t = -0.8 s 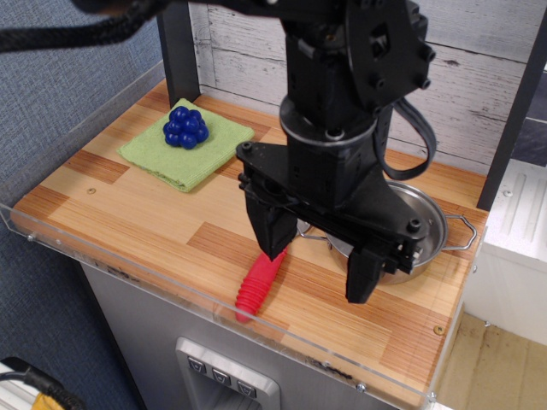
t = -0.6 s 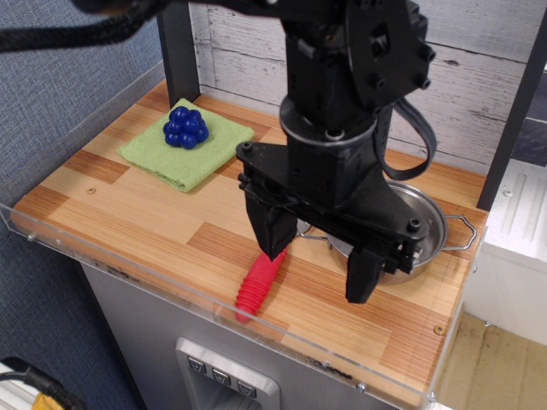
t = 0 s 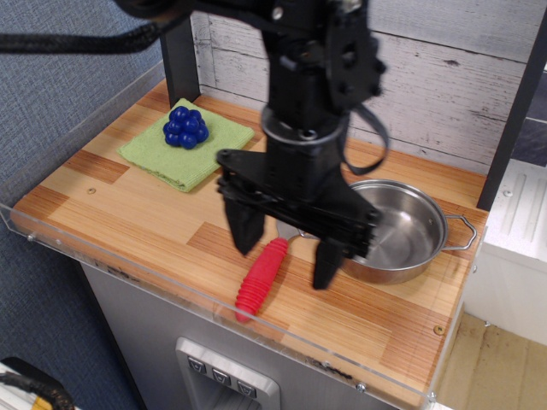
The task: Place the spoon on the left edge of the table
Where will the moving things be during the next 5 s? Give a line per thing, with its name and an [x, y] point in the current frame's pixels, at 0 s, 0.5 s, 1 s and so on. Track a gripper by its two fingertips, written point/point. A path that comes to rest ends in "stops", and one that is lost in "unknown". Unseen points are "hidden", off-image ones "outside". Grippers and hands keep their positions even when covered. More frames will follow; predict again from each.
red-handled spoon: [273, 255] [273, 255] [273, 255] [273, 255] [269, 254] [261, 252] [229, 231] [191, 211] [151, 218] [131, 218] [124, 215]
black robot gripper: [244, 253]/[320, 288] [239, 248]/[303, 271] [239, 258]/[294, 279] [238, 269]/[284, 286] [237, 274]/[276, 288] [235, 271]/[269, 283] [215, 258]/[250, 256] [190, 245]/[225, 228] [160, 245]/[186, 220] [143, 242]/[167, 214] [134, 237]/[161, 209]

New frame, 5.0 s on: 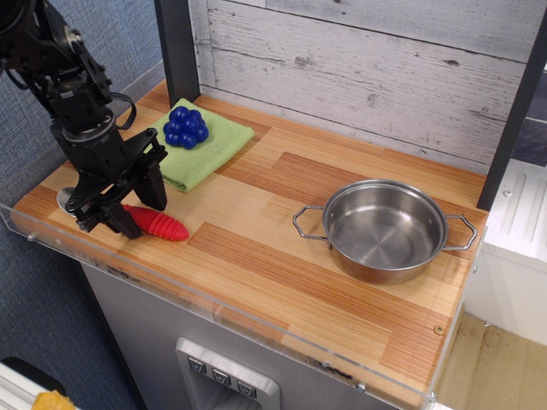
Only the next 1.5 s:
black robot gripper: [134, 237]/[161, 209] [121, 211]/[172, 187] [92, 202]/[159, 188] [37, 219]/[108, 221]

